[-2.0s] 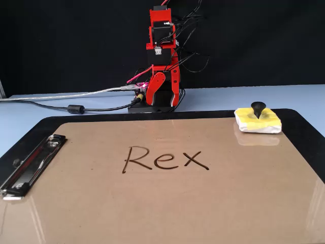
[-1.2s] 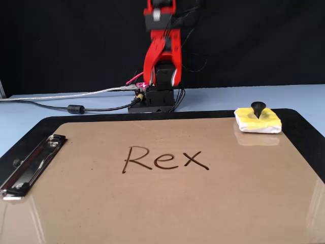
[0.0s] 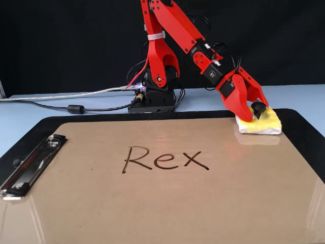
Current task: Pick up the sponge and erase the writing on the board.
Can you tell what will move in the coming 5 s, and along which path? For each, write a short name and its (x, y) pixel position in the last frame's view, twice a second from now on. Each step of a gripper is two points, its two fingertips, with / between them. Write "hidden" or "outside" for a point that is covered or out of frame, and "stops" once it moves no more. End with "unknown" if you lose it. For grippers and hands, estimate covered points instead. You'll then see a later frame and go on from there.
yellow and white sponge with black knob: (258, 121) (258, 121) (258, 121) (252, 121) (197, 82) (143, 112) (127, 134) (130, 141) (125, 150) (120, 158) (126, 161)
red robot gripper: (251, 120)/(266, 107) (266, 122)/(275, 112) (262, 122)/(274, 111) (261, 123)/(267, 117) (198, 84)/(208, 80) (130, 113)/(139, 113) (113, 135)/(122, 137) (118, 142)/(127, 143) (112, 150)/(121, 151) (106, 158)/(115, 159) (112, 161)/(122, 163)

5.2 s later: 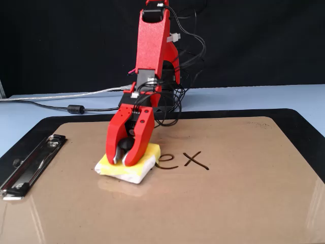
yellow and white sponge with black knob: (128, 162) (142, 150) (150, 139) (154, 154) (159, 158) (165, 144) (180, 155) (182, 149) (182, 141) (189, 141) (196, 138)
red robot gripper: (114, 163)/(124, 164) (133, 150)/(142, 150) (142, 141)/(151, 141) (147, 156)/(157, 156) (152, 160)/(163, 160) (159, 147)/(169, 146) (175, 160)/(186, 159) (178, 154)/(188, 153) (179, 144)/(189, 143) (187, 144)/(197, 142) (194, 140)/(205, 137)

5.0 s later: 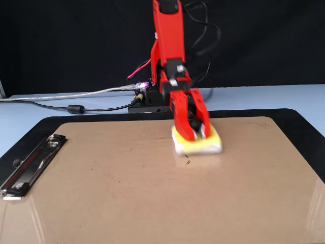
yellow and white sponge with black knob: (196, 138) (191, 139) (188, 149) (187, 147) (191, 148) (186, 148) (182, 139) (187, 136) (193, 134) (201, 120) (208, 107)
red robot gripper: (194, 140)/(205, 137) (188, 143)/(198, 141) (184, 153)/(194, 151) (183, 151)/(193, 149) (187, 153)/(198, 152) (183, 154)/(193, 152) (178, 146)/(188, 144) (183, 143)/(193, 142) (191, 139)/(201, 137) (201, 126)/(210, 123) (210, 112)/(220, 109)

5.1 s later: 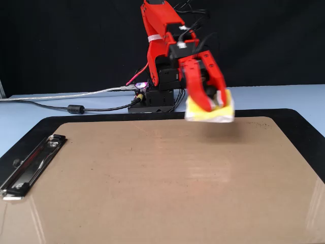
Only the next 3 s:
yellow and white sponge with black knob: (210, 104) (237, 114) (259, 121) stops
red robot gripper: (212, 110)/(222, 106) (245, 117)/(255, 111) (265, 115)/(276, 106) (228, 82)/(249, 71) (200, 90)/(221, 83) (172, 98)/(193, 95) (149, 104)/(171, 104)

